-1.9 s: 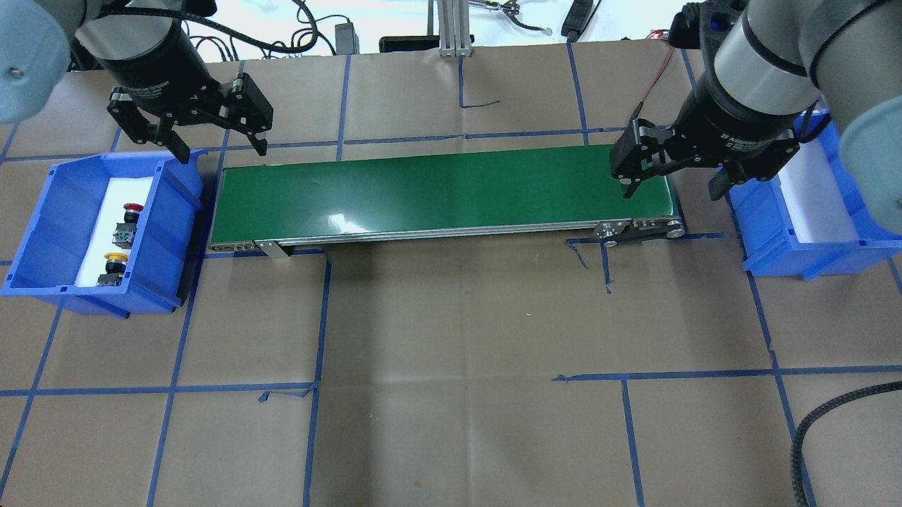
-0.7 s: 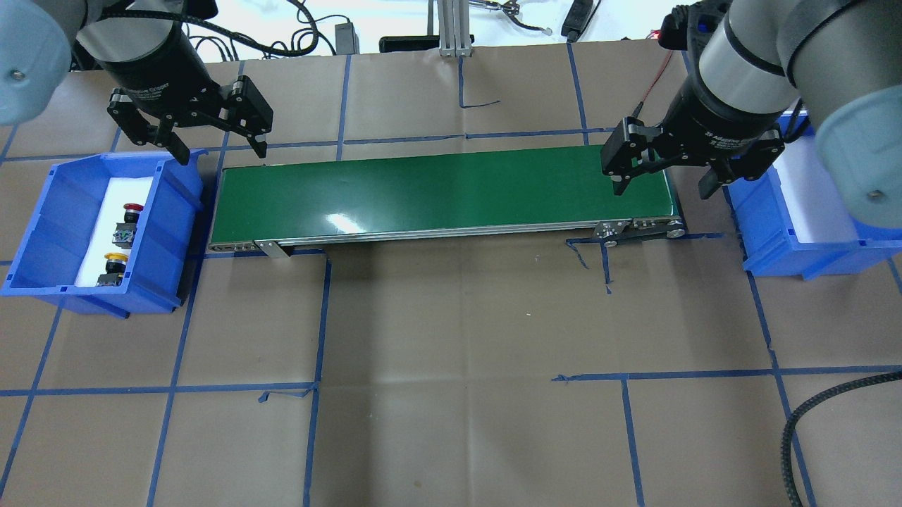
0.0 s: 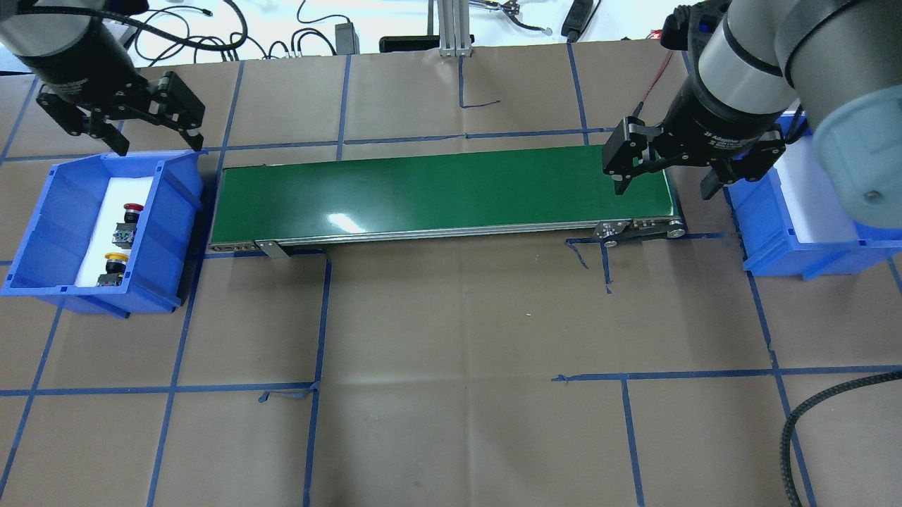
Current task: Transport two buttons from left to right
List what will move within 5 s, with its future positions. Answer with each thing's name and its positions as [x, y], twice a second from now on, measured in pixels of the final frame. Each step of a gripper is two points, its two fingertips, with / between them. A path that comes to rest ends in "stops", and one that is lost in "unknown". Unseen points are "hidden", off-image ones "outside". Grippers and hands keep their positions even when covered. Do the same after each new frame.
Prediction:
yellow-capped push button: [113, 269] [113, 269] [113, 269] [113, 269] [113, 269] [113, 269] [111, 269] [109, 269] [93, 266] [57, 251] [77, 215]
robot's left gripper: [128, 154]/[196, 149] [7, 176]/[72, 172] outside/[30, 195] [12, 227]/[69, 223] [61, 253]/[113, 251] [91, 267]/[139, 266] [97, 269]/[144, 267] [107, 275]/[127, 274] [94, 270]/[112, 269] [56, 247]/[75, 245] [56, 210]/[76, 208]

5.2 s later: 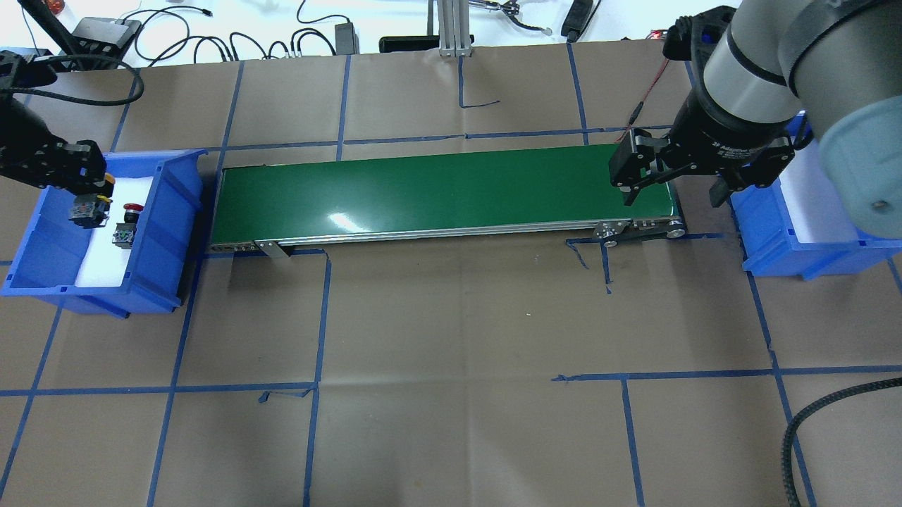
yellow-capped push button: [92, 201] [187, 183] [245, 185] [274, 196] [281, 197] [292, 195] [303, 194] [315, 193] [327, 192] [339, 191] [350, 191]
robot's left gripper: [89, 197]/[109, 195] [183, 175]/[203, 173] [248, 177]/[266, 176] [267, 191]/[284, 190] [254, 182]/[287, 180] [228, 166]/[280, 162] [194, 132]/[251, 128] [124, 124]/[181, 120] [53, 153]/[107, 151] [45, 184]/[97, 183] [68, 203]/[117, 202]

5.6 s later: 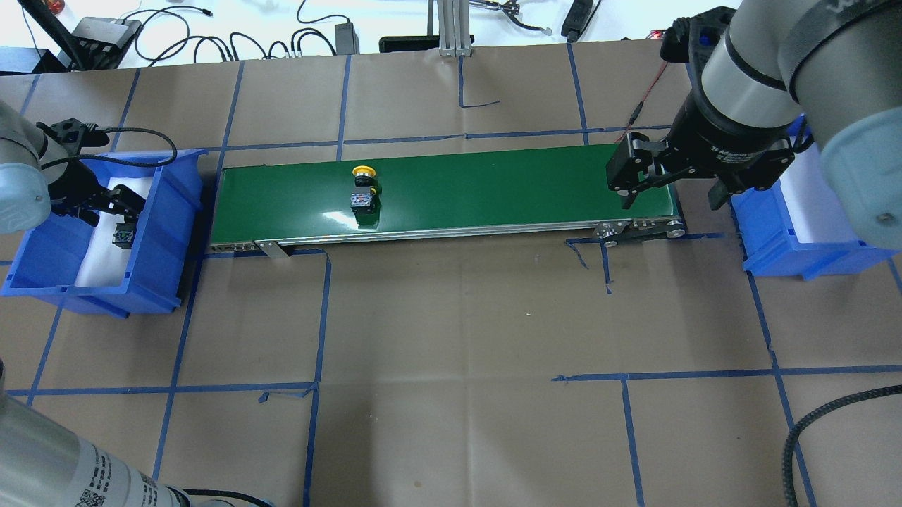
yellow-capped push button: [364, 190] [375, 189] [386, 189] [396, 187] [406, 187] [416, 186] [427, 186] [438, 185] [449, 184] [460, 184] [472, 183]
red-capped push button: [128, 225] [128, 225] [128, 225] [114, 212] [117, 196] [124, 178] [131, 161] [195, 162] [226, 171] [248, 182] [267, 190]
robot's left gripper: [97, 224]/[144, 223] [104, 227]/[146, 226] [115, 229]/[139, 228] [102, 214]/[123, 214] [64, 193]/[87, 192] [49, 181]/[73, 179] [112, 164]/[137, 160] [184, 162]/[209, 157] [220, 184]/[243, 179] [240, 198]/[261, 194] [244, 191]/[277, 185]
robot's right gripper: [628, 201]/[708, 202] [623, 203]/[703, 204] [622, 212]/[701, 212] [619, 222]/[696, 223] [618, 215]/[695, 216] [616, 206]/[691, 207] [615, 205]/[691, 205] [609, 198]/[682, 199] [595, 176]/[662, 176] [590, 164]/[656, 166] [589, 161]/[653, 163]

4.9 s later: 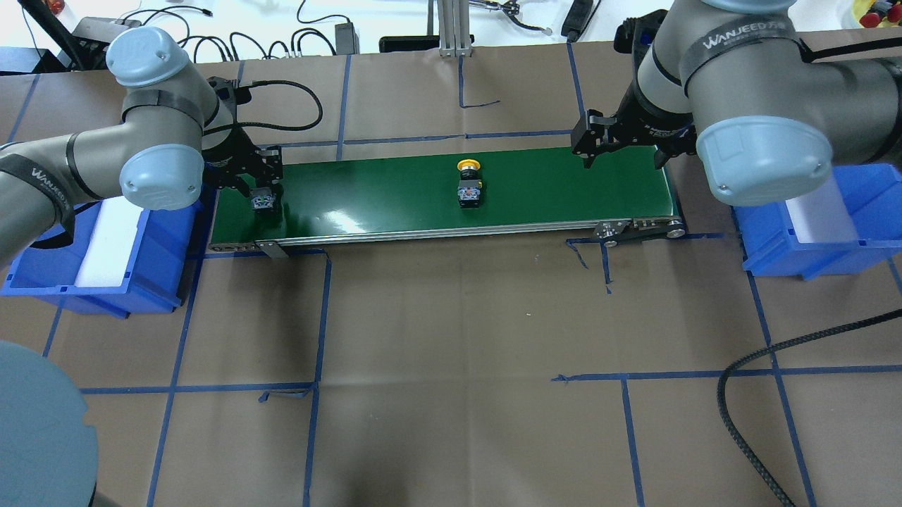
yellow-capped push button: [469, 183] [482, 182] [493, 182] [506, 180] [518, 180] [530, 179] [542, 179] [556, 177] [568, 177] [579, 177] [612, 155]
red-capped push button: [265, 190] [276, 191] [289, 192] [300, 191] [313, 190] [325, 189] [338, 189] [349, 187] [361, 186] [372, 186] [383, 184]
robot's left gripper: [249, 194]/[274, 189] [221, 172]/[273, 163] [193, 146]/[253, 137] [201, 139]/[268, 135] [205, 153]/[272, 150] [202, 159]/[269, 156] stops
robot's right gripper: [589, 162]/[654, 163] [589, 159]/[654, 160] [589, 160]/[654, 161] [585, 161]/[647, 162] [563, 143]/[619, 146] [556, 152]/[608, 155] [554, 160]/[605, 164] [554, 164]/[605, 167] [553, 180]/[603, 183] [559, 186]/[600, 189] [582, 164]/[604, 165]

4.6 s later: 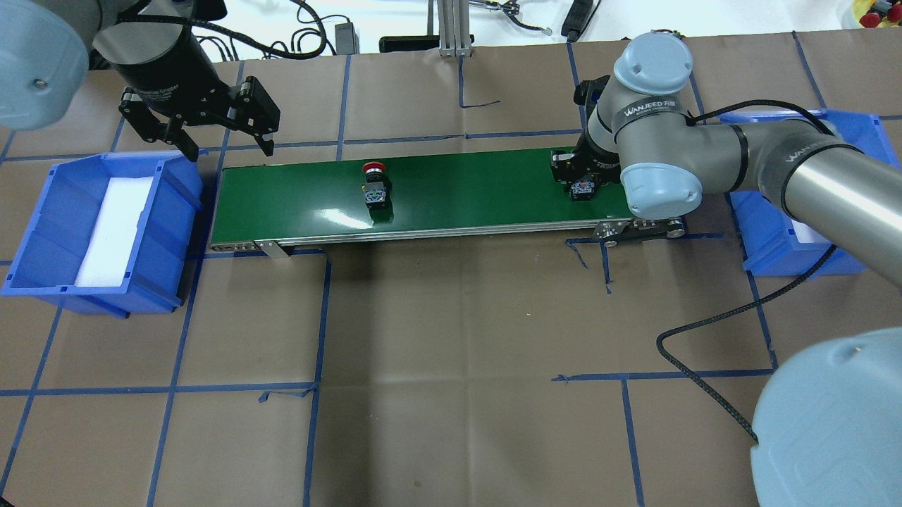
yellow-capped push button: [581, 177] [636, 146] [757, 117] [833, 134] [817, 175] [807, 202] [808, 218] stops
red-capped push button: [375, 186] [386, 184] [399, 183] [411, 183] [425, 182] [438, 181] [451, 180] [464, 180] [477, 179] [490, 177] [504, 176]
robot's right gripper: [564, 185]/[596, 187] [594, 154]/[617, 156] [740, 114]/[766, 115] [826, 144]/[851, 142] [803, 186]/[826, 185] [789, 215]/[811, 214] [794, 230]/[816, 229] [798, 231]/[828, 231] [799, 213]/[851, 212] [837, 164]/[900, 160] [803, 144]/[870, 145]

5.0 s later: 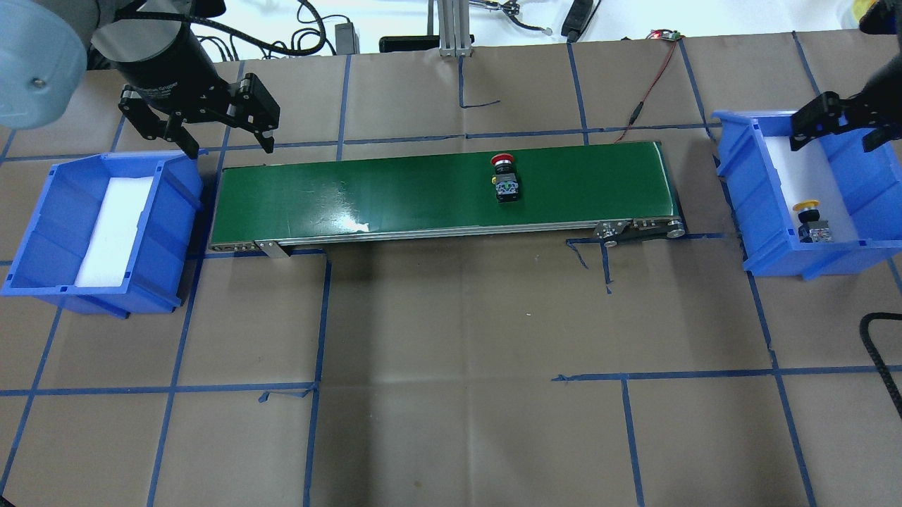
red-capped push button: [505, 176] [518, 176] [531, 175] [544, 174] [557, 173] [570, 173] [581, 173] [596, 159] [730, 115] [817, 109] [841, 118]
robot's right gripper: [795, 144]/[862, 145] [685, 146]/[752, 148] [624, 165]/[690, 162] [595, 173]/[654, 172] [571, 159]/[626, 160] [559, 166]/[610, 167] [560, 174]/[606, 176] [579, 162]/[604, 163] [689, 111]/[717, 112] [824, 104]/[852, 102] [814, 128]/[839, 125]

